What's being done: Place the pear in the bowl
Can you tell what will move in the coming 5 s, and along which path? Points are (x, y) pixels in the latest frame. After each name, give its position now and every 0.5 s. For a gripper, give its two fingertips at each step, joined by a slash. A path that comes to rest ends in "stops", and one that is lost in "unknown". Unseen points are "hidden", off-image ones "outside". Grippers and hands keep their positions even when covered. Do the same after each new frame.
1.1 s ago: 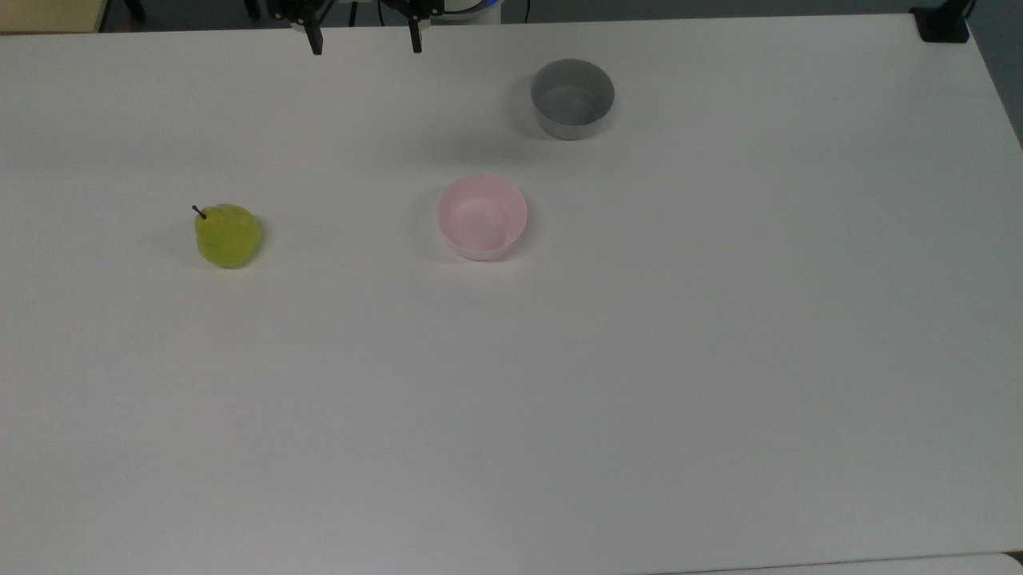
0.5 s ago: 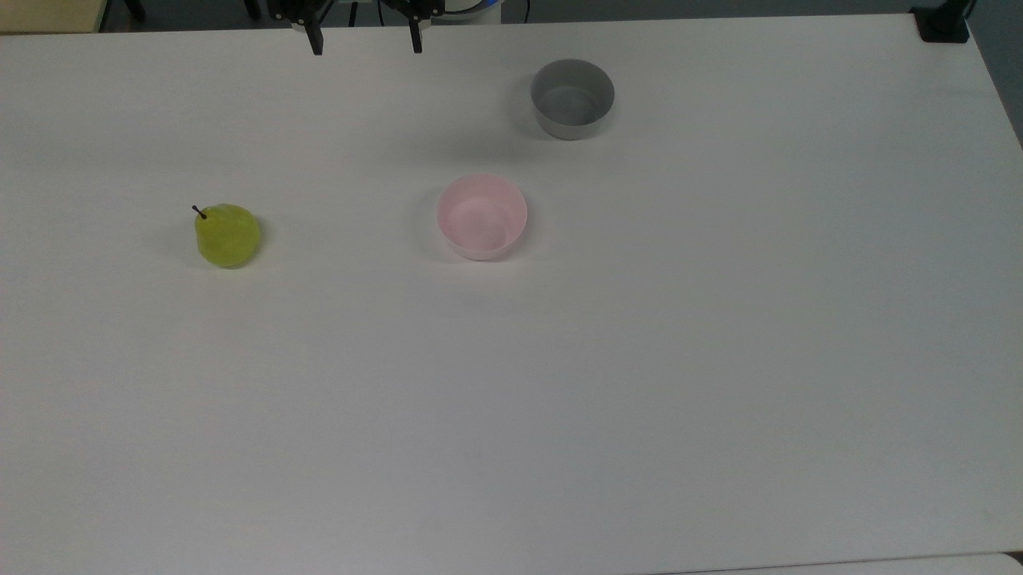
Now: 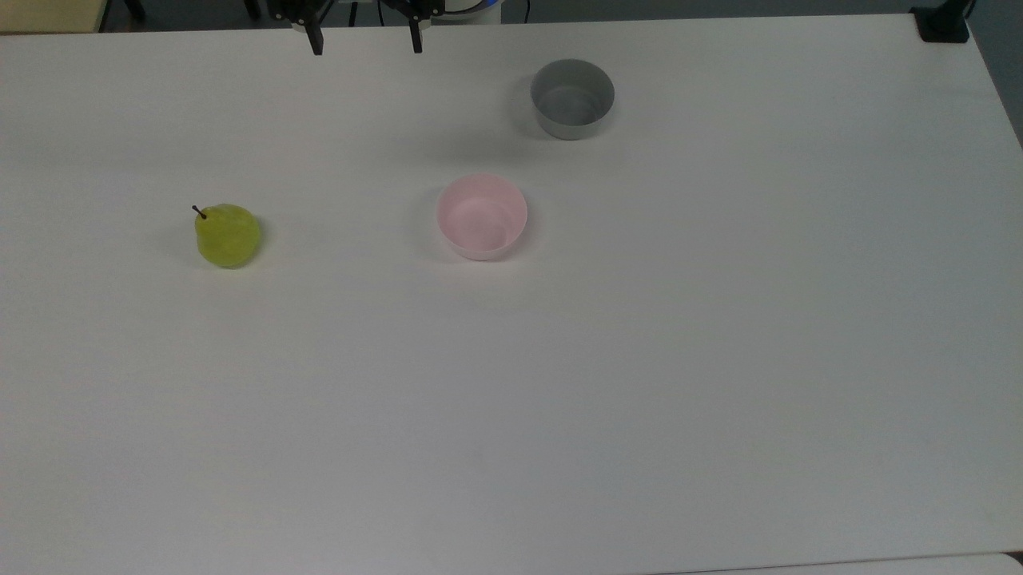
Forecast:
green pear: (229, 236) (229, 236) (229, 236) (229, 236) (229, 236) (230, 236) (233, 236) (229, 229) (244, 172) (300, 118) (374, 106)
black two-finger gripper: (318, 53)/(417, 51) (295, 59)/(396, 45) (225, 72)/(322, 57) (191, 134)/(279, 124) (188, 201)/(271, 193) (192, 224)/(267, 217) (199, 236)/(264, 230) (194, 231)/(260, 225) (208, 177)/(278, 169) (261, 124)/(338, 118) (335, 111)/(412, 104)

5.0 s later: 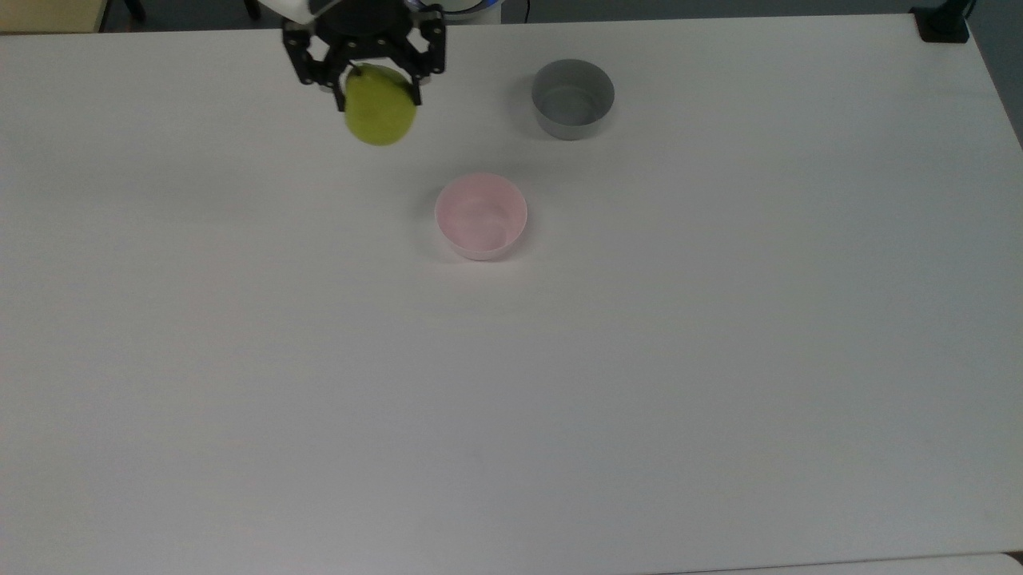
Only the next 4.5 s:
green pear: (380, 105) (447, 141) (461, 185) (478, 206) (484, 214) stops
black two-finger gripper: (342, 110)/(419, 104) (413, 144)/(482, 136) (429, 189)/(493, 179) (448, 210)/(508, 199) (452, 217)/(515, 205) (441, 214)/(515, 203) (413, 197)/(495, 189) (335, 135)/(429, 137) (259, 73)/(359, 83) (243, 48)/(344, 61)

